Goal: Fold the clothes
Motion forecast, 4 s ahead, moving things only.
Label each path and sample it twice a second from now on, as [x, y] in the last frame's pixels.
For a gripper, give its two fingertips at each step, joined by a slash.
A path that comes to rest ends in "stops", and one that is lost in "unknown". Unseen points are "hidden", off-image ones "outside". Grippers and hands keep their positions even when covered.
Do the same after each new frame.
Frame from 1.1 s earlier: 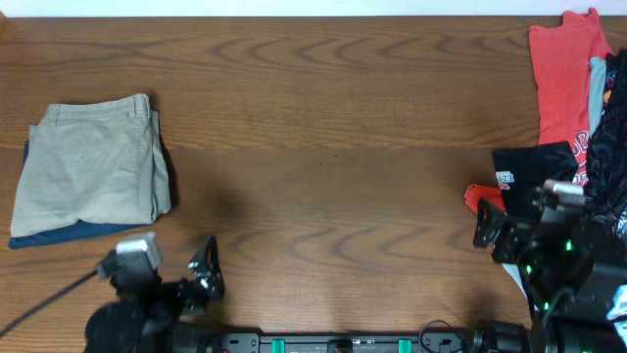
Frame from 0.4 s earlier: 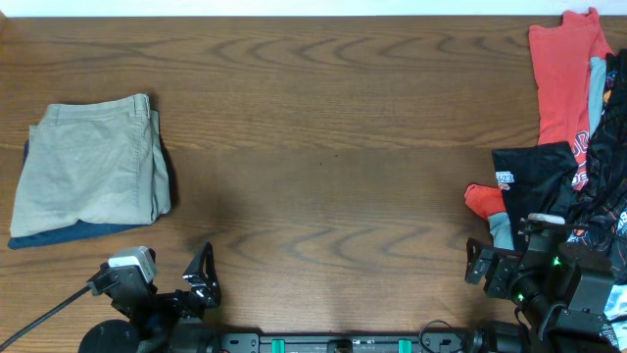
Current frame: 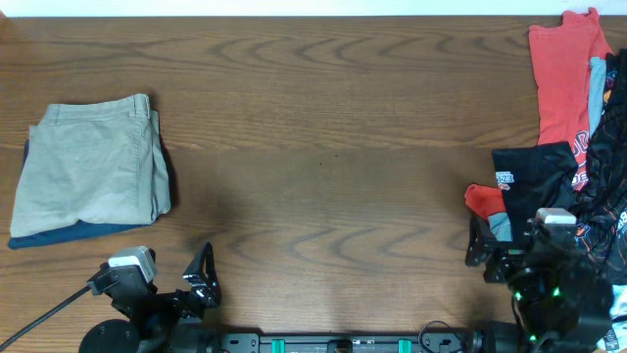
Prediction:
robot's left gripper: [156, 251]/[209, 245] [156, 251]/[209, 245] [156, 251]/[209, 245] [156, 251]/[209, 245] [156, 251]/[209, 245] [148, 243]/[200, 229] [155, 197]/[205, 189] [164, 203]/[213, 196] [164, 203]/[213, 196]
robot's right gripper: [474, 214]/[531, 215] [461, 193]/[517, 187] [456, 198]/[510, 193] stops

